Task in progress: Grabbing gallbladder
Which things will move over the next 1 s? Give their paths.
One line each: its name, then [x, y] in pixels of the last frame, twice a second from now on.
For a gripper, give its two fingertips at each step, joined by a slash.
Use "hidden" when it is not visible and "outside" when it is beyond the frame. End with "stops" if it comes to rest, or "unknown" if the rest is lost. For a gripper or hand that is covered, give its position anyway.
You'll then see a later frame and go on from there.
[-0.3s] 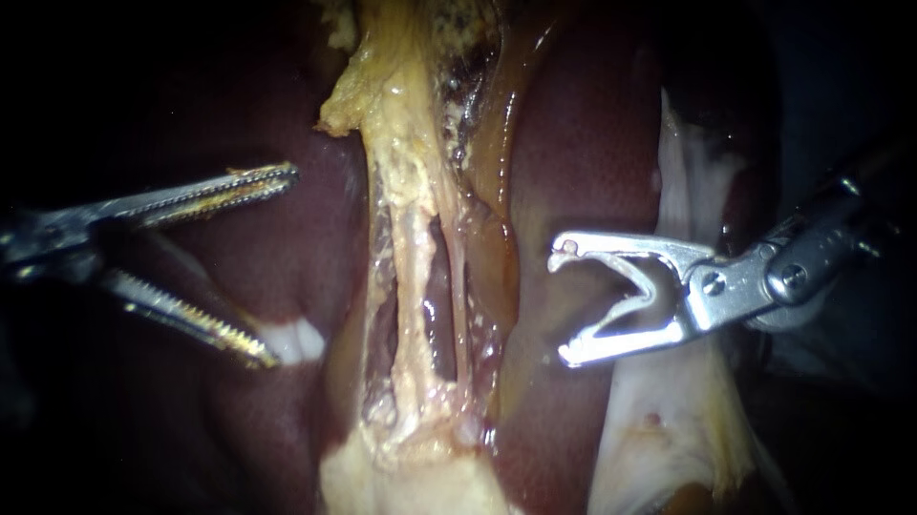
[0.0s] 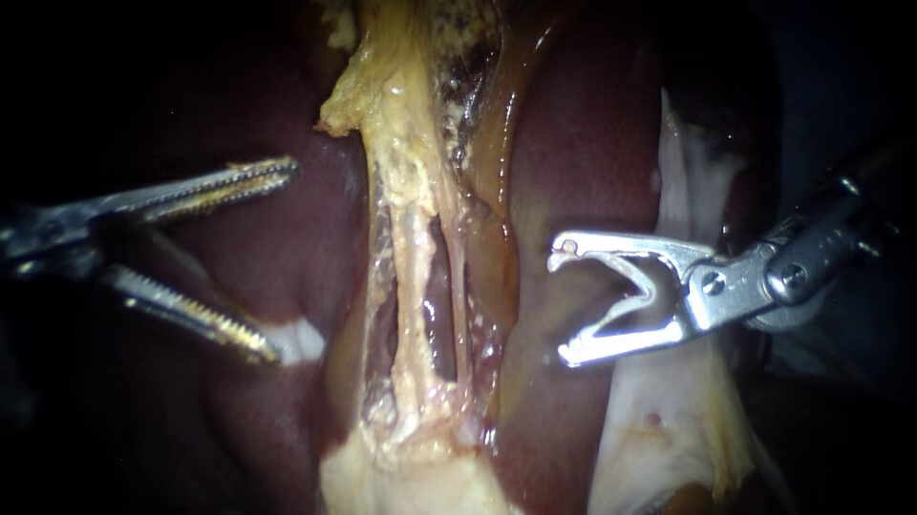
left gripper: [295, 167]/[275, 358] [297, 17]/[327, 133] [338, 47]/[372, 137]

